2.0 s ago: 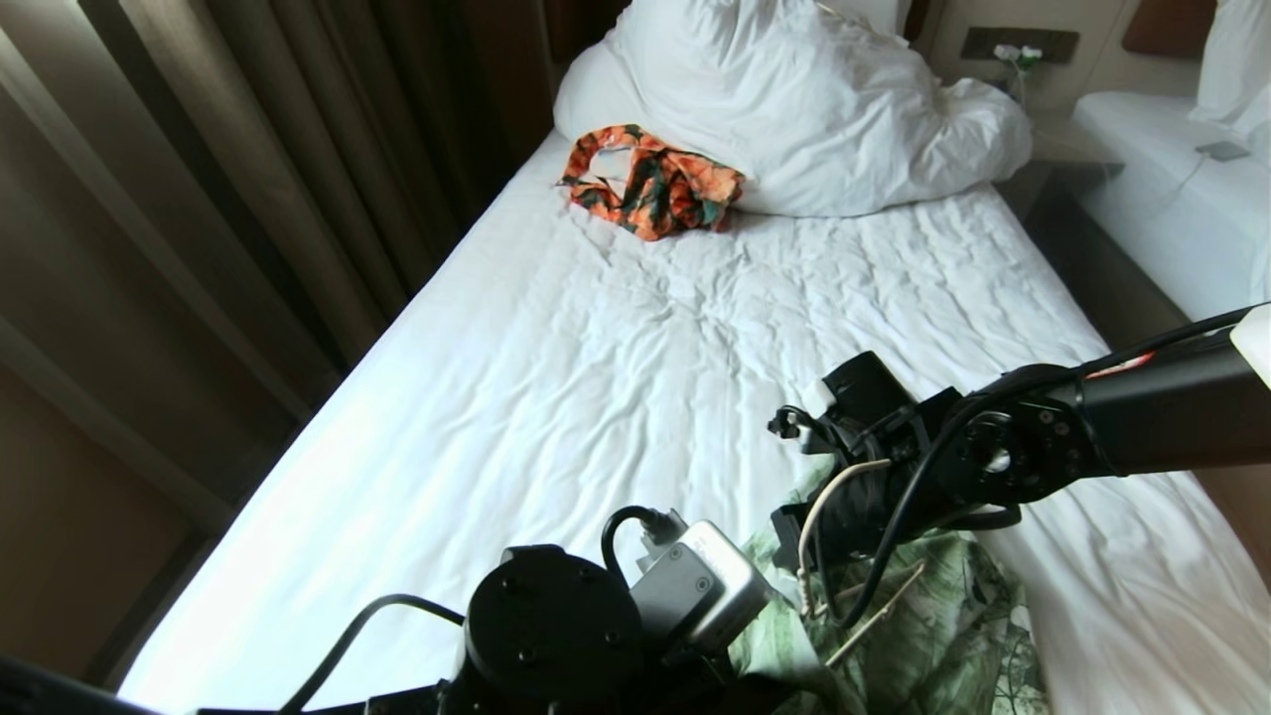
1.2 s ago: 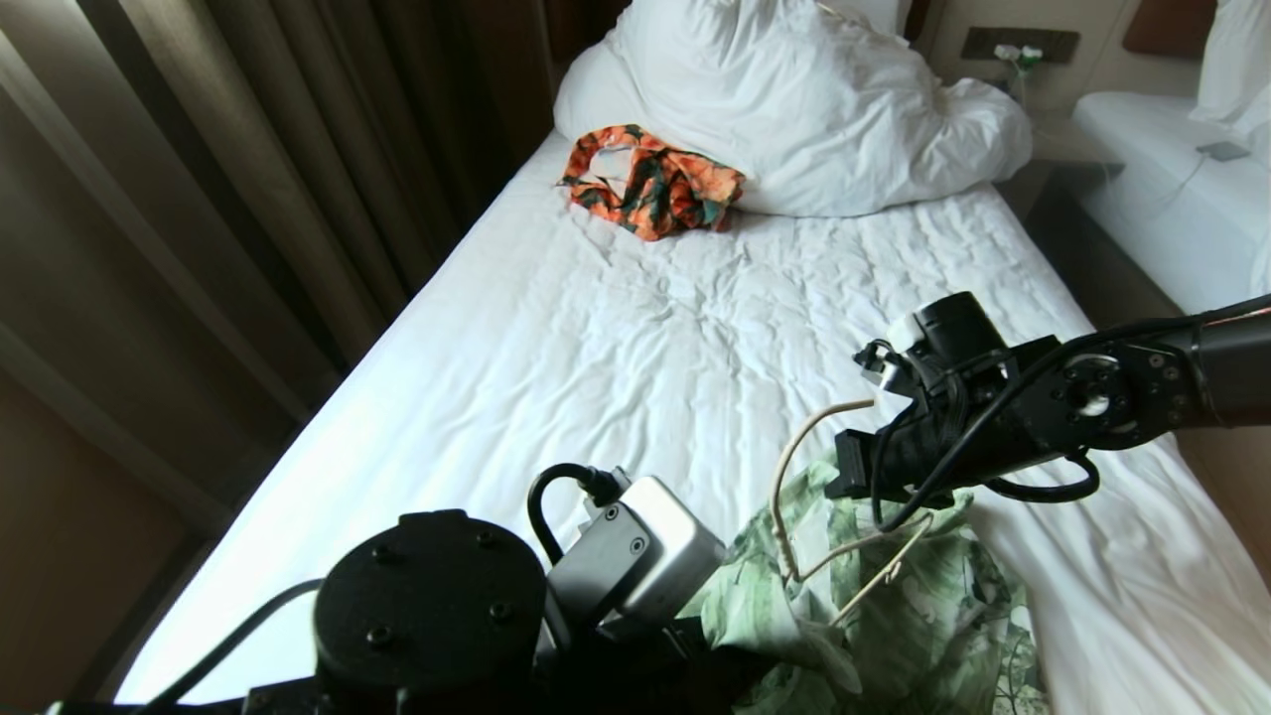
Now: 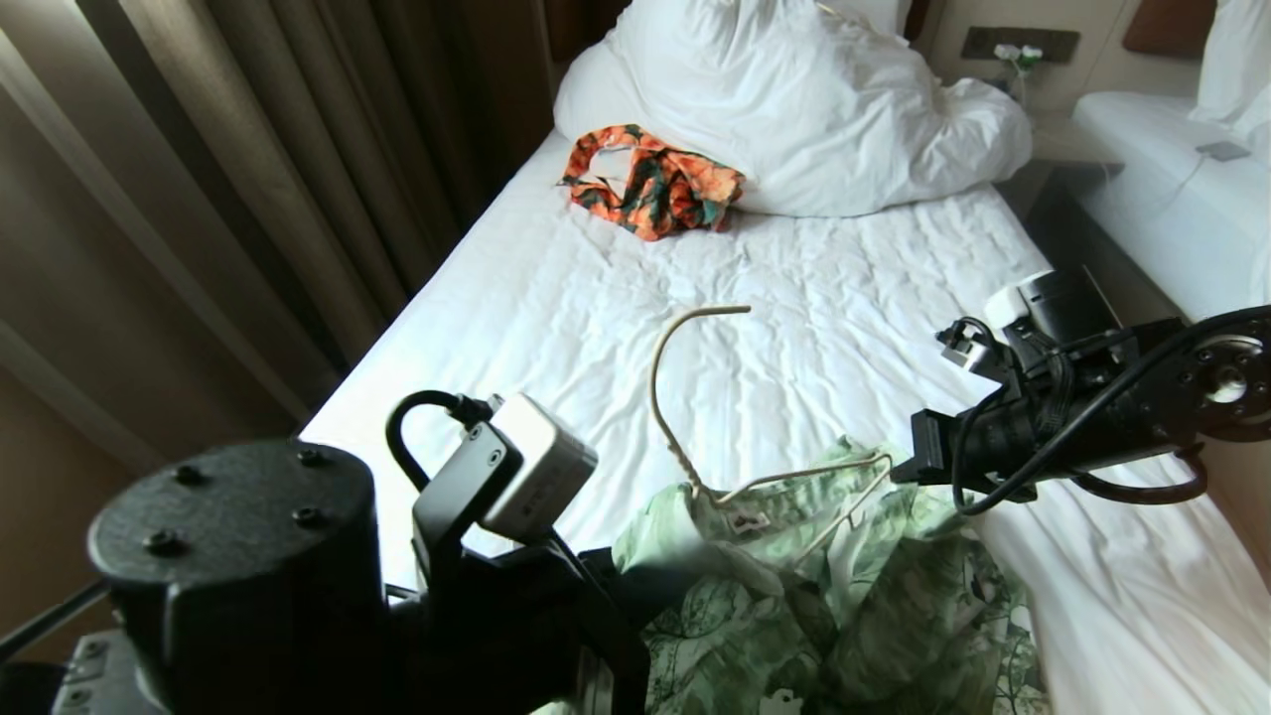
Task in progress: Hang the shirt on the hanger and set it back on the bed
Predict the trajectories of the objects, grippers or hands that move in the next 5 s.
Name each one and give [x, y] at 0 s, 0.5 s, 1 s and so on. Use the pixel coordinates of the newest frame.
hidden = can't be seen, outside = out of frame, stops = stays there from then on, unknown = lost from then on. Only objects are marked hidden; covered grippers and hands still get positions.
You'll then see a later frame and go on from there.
green patterned shirt: [818, 592] [818, 592] [822, 592] [856, 607] [862, 616] [862, 616] [860, 616] [844, 616] [830, 614] [819, 608] [818, 608]
beige wire hanger: [719, 526] [715, 532] [719, 530] [775, 640] [788, 663] [786, 661] [782, 655] [754, 645] [724, 635] [693, 624] [679, 639]
robot's left gripper: [671, 568] [668, 576] [676, 575] [723, 697] outside outside [728, 713] [709, 693] [667, 702] [633, 687] [623, 707]
robot's right gripper: [914, 475] [939, 448] [934, 457] [851, 434] [802, 521] [795, 558] [793, 565] [829, 536] [856, 511] [878, 511] [890, 502]

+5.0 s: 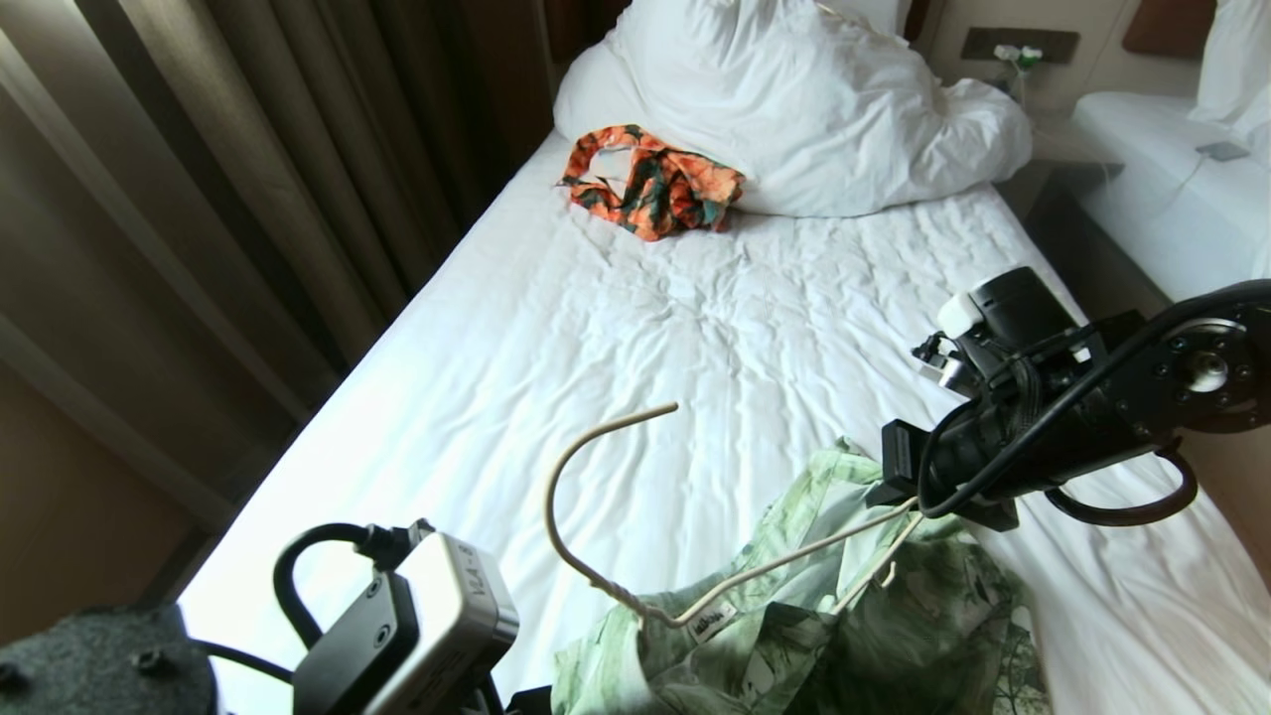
green patterned shirt: [818, 608] [818, 608] [825, 606] [855, 588] [862, 571] [857, 560] [860, 534] [869, 495] [862, 467] [855, 439] [864, 440]
beige wire hanger: [679, 639] [661, 621] [691, 647] [740, 635] [772, 571] [806, 516] [844, 447] [873, 363] [870, 311] [867, 259] [890, 260]
robot's left gripper: [623, 707] [617, 694] outside [700, 713] [739, 624] [776, 558] [808, 478] [853, 375] [858, 327] [845, 279] [877, 298]
robot's right gripper: [890, 502] [899, 502] [915, 481] [910, 452] [902, 413] [902, 428] [969, 467] [1027, 446] [1078, 436] [1258, 314] outside

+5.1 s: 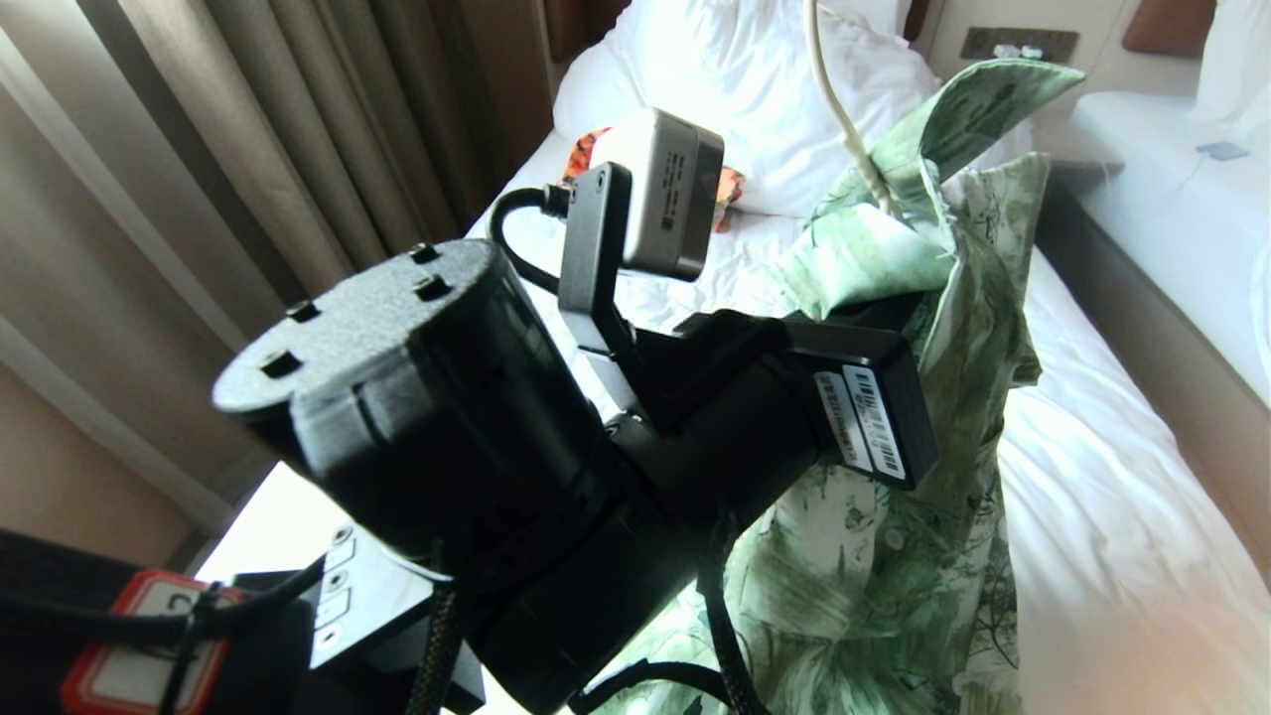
green patterned shirt: [866, 441] [885, 450] [898, 465] [895, 465] [891, 465] [877, 470] [864, 477] [861, 477] [854, 477] [853, 482] [858, 492]
beige wire hanger: [894, 262] [927, 263] [953, 278] [947, 276] [941, 275] [925, 279] [909, 284] [912, 280] [918, 276] [928, 273] [942, 272]
robot's left gripper: [881, 301] [913, 305] [949, 327] [947, 322] [926, 307] [903, 302] [868, 286] [780, 296] [698, 268] [597, 236] [531, 217]
robot's right gripper: outside outside outside [908, 84] [864, 102] [863, 107] [859, 114] [879, 90] [901, 72] [918, 62] [929, 60]

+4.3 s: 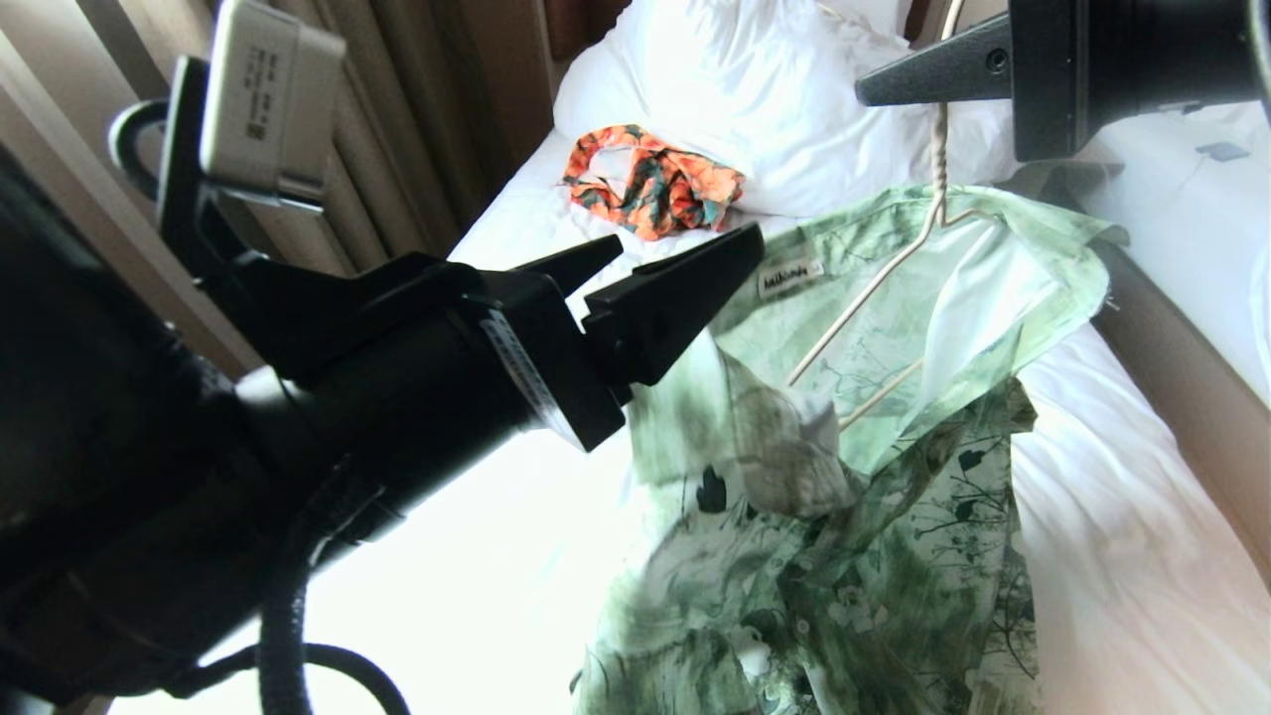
green patterned shirt: [850, 477] [856, 487] [861, 498] [869, 503] [873, 476] [864, 435] [863, 400] [865, 368] [867, 336] [859, 309] [856, 298]
beige wire hanger: [921, 274] [936, 273] [950, 271] [969, 267] [998, 227] [1001, 171] [995, 141] [996, 117] [997, 92] [990, 65] [987, 53]
robot's left gripper: [643, 265] [570, 230] [493, 243] [385, 222] [339, 230] [318, 239] [290, 232] [289, 253] [274, 309] [258, 396] [206, 428]
robot's right gripper: [912, 64] [923, 60] [938, 60] [996, 60] outside outside outside outside outside outside outside

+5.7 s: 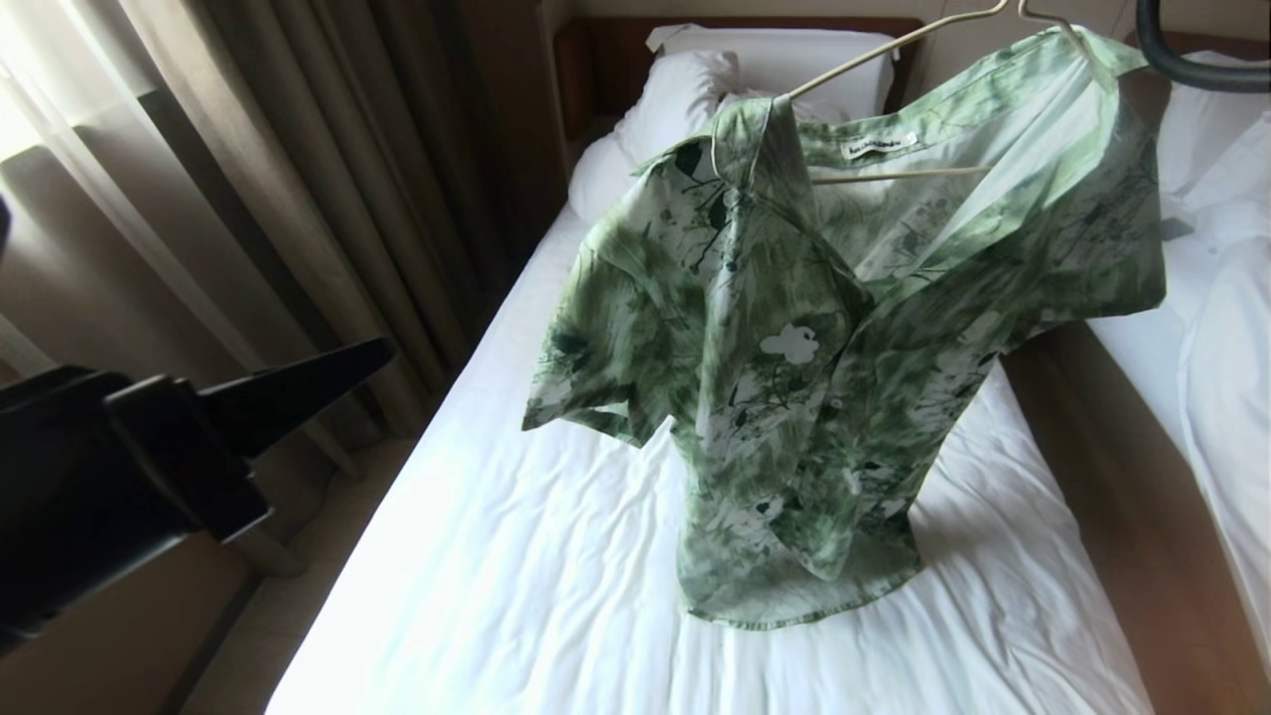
green patterned shirt: [846, 318] [843, 327] [840, 336] [838, 342] [836, 344] [818, 344] [775, 334] [804, 354] [834, 373] [856, 385] [823, 465]
beige wire hanger: [957, 87] [945, 105] [932, 123] [924, 136] [923, 139] [905, 147] [854, 159] [848, 174] [842, 189] [835, 209] [792, 290]
robot's left gripper: [347, 371] [624, 334] [740, 278] [758, 228] [760, 222] [702, 205] [514, 257] [467, 274] [462, 292] [434, 311] [353, 353]
robot's right gripper: outside outside outside outside outside outside outside [917, 5] [897, 27] [876, 63] [851, 161]

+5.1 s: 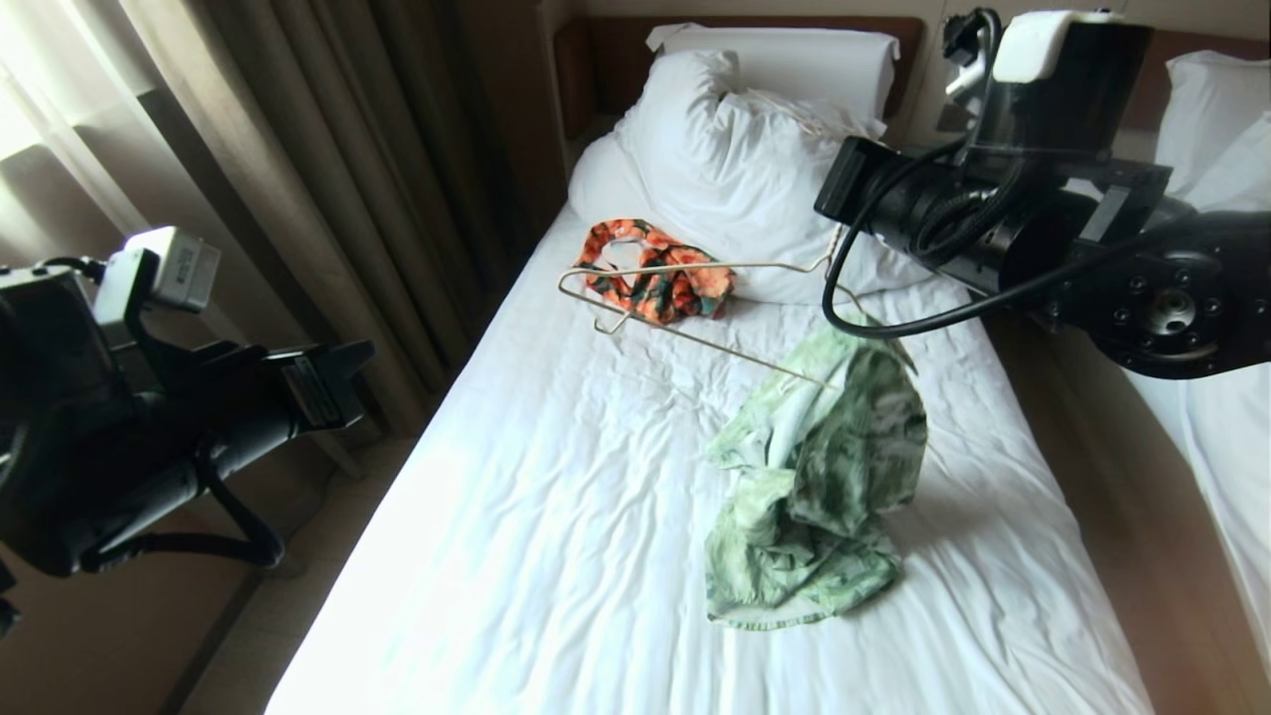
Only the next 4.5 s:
green patterned shirt: [818, 477] [810, 507] [802, 538] stops
beige wire hanger: [786, 302] [820, 415] [854, 528] [845, 530] [836, 532] [824, 546] stops
robot's left gripper: [348, 358] [313, 372] [288, 380] [282, 375] [261, 380] [226, 380] [125, 418] outside outside outside
robot's right gripper: [848, 181] [855, 302] [860, 417] [829, 453] [827, 452] [838, 480] [875, 490] [958, 436] [1251, 422] outside

